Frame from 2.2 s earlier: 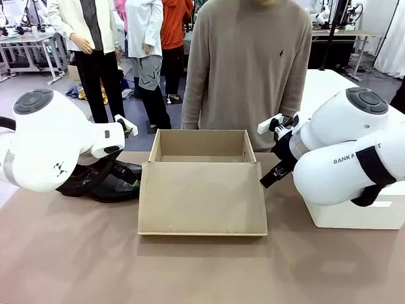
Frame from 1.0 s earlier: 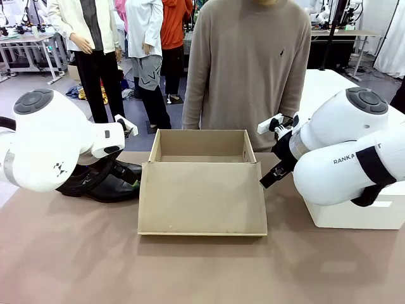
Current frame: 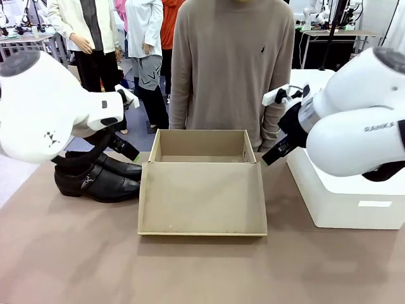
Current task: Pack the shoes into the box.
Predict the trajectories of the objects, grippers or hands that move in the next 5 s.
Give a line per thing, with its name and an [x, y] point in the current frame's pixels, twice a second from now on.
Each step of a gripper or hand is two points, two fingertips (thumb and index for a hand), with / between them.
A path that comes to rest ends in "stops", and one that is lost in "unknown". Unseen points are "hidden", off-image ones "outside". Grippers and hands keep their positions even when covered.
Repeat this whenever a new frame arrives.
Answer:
white tissue paper: [348, 158] [348, 158] [348, 158] [348, 158] [348, 158] [348, 158] [348, 158] [349, 158] [333, 148] [293, 127] [253, 106]
human hand on the right: outside outside outside [218, 46]/[212, 52] [261, 79]/[267, 79] [332, 134]/[359, 125] [374, 160]/[395, 152] [387, 162]/[398, 157] [370, 147]/[377, 141] [314, 111]/[318, 103] [259, 74]/[259, 65]
robot's left gripper: [136, 159]/[115, 145] [133, 140]/[113, 125] [137, 121]/[122, 106] [128, 113]/[121, 97] [122, 122]/[116, 106] [123, 123]/[116, 106] [123, 123]/[116, 106] [118, 130]/[120, 109] [103, 130]/[114, 110] [93, 133]/[109, 113] [95, 133]/[110, 113]
robot's right gripper: [286, 148]/[264, 163] [295, 132]/[274, 148] [296, 115]/[280, 133] [307, 106]/[298, 125] [307, 106]/[302, 125] stops

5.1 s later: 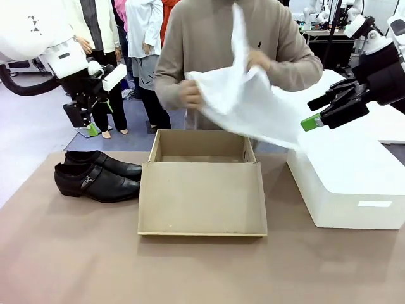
white tissue paper: [246, 101] [214, 127] [209, 154] [205, 159] [204, 159] [206, 165] [208, 171] [205, 174] [204, 176] stops
human hand on the left: [196, 83]/[201, 91] [175, 95]/[177, 103] [172, 94]/[172, 105] [171, 95]/[177, 103] [182, 124]/[182, 136] [195, 170]/[190, 179] [208, 215]/[199, 222] [239, 192]/[236, 210] [259, 175]/[264, 201] [222, 151]/[223, 167] [199, 148]/[194, 158]
human hand on the right: [247, 67]/[247, 57] [230, 100]/[229, 104] [230, 114]/[228, 117] [230, 108]/[229, 115] [233, 100]/[232, 109] [232, 112]/[230, 119] [232, 123]/[228, 128] [224, 118]/[221, 123] [218, 115]/[216, 120] [213, 128]/[214, 136] [206, 138]/[204, 156]
robot's left gripper: [95, 133]/[110, 113] [94, 134]/[110, 114] [76, 132]/[90, 114] [74, 138]/[86, 123] [75, 141]/[86, 127] [76, 141]/[87, 127] [79, 145]/[88, 132] [82, 150]/[90, 138] [84, 154]/[91, 143] stops

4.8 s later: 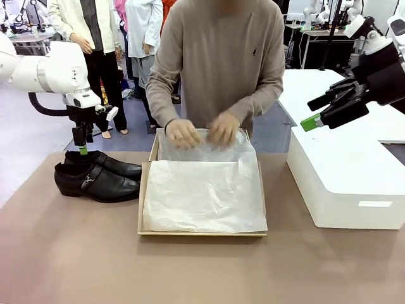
black leather shoe: [103, 167] [103, 167] [103, 167] [103, 167] [103, 167] [103, 167] [103, 166] [103, 166] [103, 165] [103, 163] [96, 149]
white tissue paper: [204, 182] [205, 177] [206, 175] [206, 174] [206, 176] [205, 179] stops
human hand on the left: [200, 137]/[198, 146] [197, 155]/[194, 164] [194, 167]/[194, 176] [198, 167]/[192, 177] [200, 170]/[191, 184] [201, 176]/[190, 193] [197, 175]/[186, 194] [175, 149]/[166, 159] [162, 129]/[155, 133] [182, 131]/[175, 137] [190, 107]/[181, 112]
human hand on the right: [209, 135]/[213, 145] [206, 143]/[207, 158] [207, 152]/[210, 161] [209, 133]/[210, 151] [204, 135]/[205, 152] [197, 145]/[198, 157] [194, 150]/[196, 159] [209, 140]/[209, 148] [220, 132]/[219, 139] [214, 131]/[213, 140] [223, 118]/[224, 126]
robot's left gripper: [84, 153]/[91, 142] [87, 153]/[93, 142] [88, 153]/[94, 142] [89, 154]/[94, 143] [88, 156]/[94, 145] [88, 161]/[94, 151] [88, 164]/[95, 155] [90, 165]/[93, 160] [92, 163]/[92, 162] [92, 159]/[92, 159] [85, 144]/[85, 143]

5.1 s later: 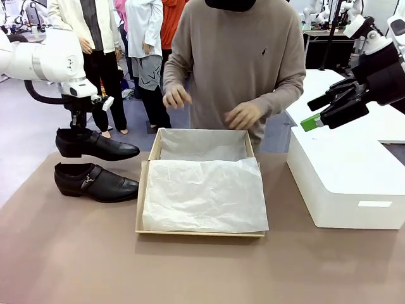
black leather shoe: [95, 146] [92, 128] [107, 119] [119, 112] [122, 113] [131, 114] [161, 115] [182, 119] [184, 121] [188, 126] [196, 131]
human hand on the left: [191, 103]/[182, 107] [196, 102]/[192, 108] outside outside outside outside outside outside outside outside outside
human hand on the right: [225, 116]/[227, 123] [265, 139]/[271, 141] outside outside outside outside outside outside outside outside outside
robot's left gripper: [83, 141]/[83, 140] [79, 123]/[79, 123] [94, 110]/[94, 109] [105, 108]/[105, 108] [105, 109]/[105, 109] [115, 109]/[115, 109] [149, 112]/[149, 111] [169, 114]/[170, 114] [170, 119]/[170, 118] [172, 121]/[173, 121] [183, 128]/[183, 127]

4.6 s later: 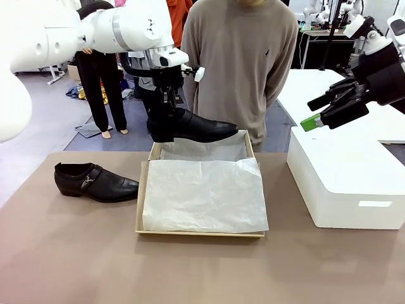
black leather shoe: [189, 127] [198, 132] [198, 136] [197, 141] [197, 147] [197, 151] [196, 155] [196, 157] stops
robot's left gripper: [175, 123]/[175, 123] [183, 128]/[183, 128] [182, 132]/[183, 131] [182, 136]/[182, 136] [183, 142]/[183, 141] [183, 147]/[183, 147] [183, 150]/[183, 149] [182, 147]/[182, 142] [177, 132]/[177, 122] stops

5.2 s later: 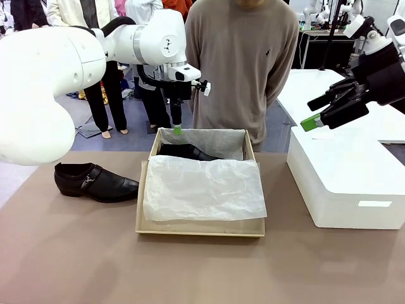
black leather shoe: [196, 158] [196, 158] [196, 158] [196, 158] [198, 154] [200, 150] [202, 152] [203, 153] [204, 153] [204, 154] hidden
human hand on the left: outside outside outside [178, 125]/[173, 129] [181, 124]/[176, 133] [184, 124]/[178, 137] [166, 112]/[156, 117] [172, 125]/[161, 129] [172, 127]/[173, 126] [196, 146]/[188, 156] [197, 151]/[186, 159]
human hand on the right: outside outside outside [234, 111]/[238, 118] [226, 127]/[228, 134] [219, 143]/[218, 150] [217, 149]/[214, 156] [221, 139]/[217, 148] [229, 124]/[228, 130] [230, 140]/[229, 151] [208, 146]/[207, 159]
robot's left gripper: [178, 133]/[178, 123] [158, 116]/[160, 106] [114, 126]/[123, 114] [97, 134]/[109, 121] [102, 133]/[113, 121] [101, 135]/[113, 122] [86, 145]/[98, 131] [77, 151]/[88, 137] [76, 155]/[86, 141] [77, 156]/[87, 142] [77, 162]/[87, 149]

